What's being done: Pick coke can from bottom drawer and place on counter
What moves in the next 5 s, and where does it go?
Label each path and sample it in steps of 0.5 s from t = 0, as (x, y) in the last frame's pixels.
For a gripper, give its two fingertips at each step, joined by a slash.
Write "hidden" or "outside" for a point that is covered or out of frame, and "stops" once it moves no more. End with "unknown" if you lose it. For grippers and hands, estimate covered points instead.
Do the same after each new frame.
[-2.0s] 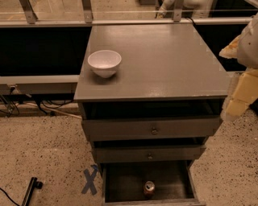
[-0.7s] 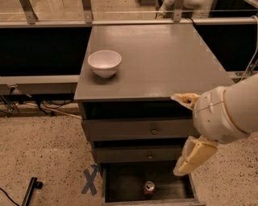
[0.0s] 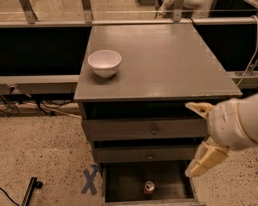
robot gripper: (186, 105)/(187, 174) (207, 118)/(191, 173) (210, 128)/(189, 176) (206, 136)/(184, 180) (196, 146)/(175, 185) (188, 157)/(170, 194) (185, 159)/(167, 196) (180, 163)/(163, 199) (174, 168)/(160, 203) (168, 170)/(155, 204) (162, 169)/(150, 203)

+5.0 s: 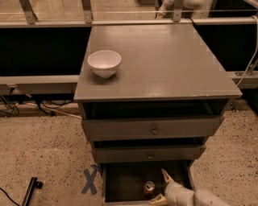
red coke can: (149, 189) (149, 189) (148, 190) (145, 191) (142, 191) (140, 191) (142, 188) stops
robot gripper: (162, 169)/(150, 203) (160, 174)/(150, 192) (157, 179)/(151, 190) (157, 177)/(149, 192) (156, 175)/(148, 194) (155, 175)/(146, 196) (150, 178)/(144, 198) (148, 176)/(142, 198) (147, 173)/(140, 199) (144, 174)/(138, 195) (142, 174)/(137, 192)

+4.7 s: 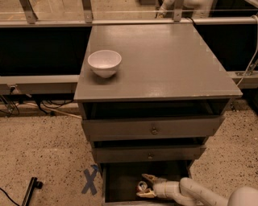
red coke can: (141, 188) (141, 186) (141, 183) (145, 181) (157, 179) (165, 178) (162, 179) (158, 185) (156, 179) (158, 166) (159, 159)
robot gripper: (142, 175)/(137, 194) (142, 174)/(137, 191) (142, 172)/(137, 188) (146, 171)/(141, 185) (158, 168)/(153, 184) (165, 166)/(160, 184) (162, 167)/(158, 185) (155, 172)/(155, 195) (150, 165)/(154, 192) (150, 151)/(155, 180) (151, 144)/(156, 173)

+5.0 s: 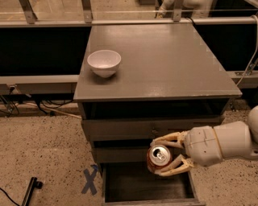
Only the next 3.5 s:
red coke can: (159, 159) (158, 139) (156, 107) (170, 77) (174, 67) stops
robot gripper: (151, 144)/(156, 173) (151, 124)/(154, 152) (150, 89)/(151, 119) (166, 59)/(163, 83) (172, 51)/(166, 69) (173, 55)/(166, 65) stops

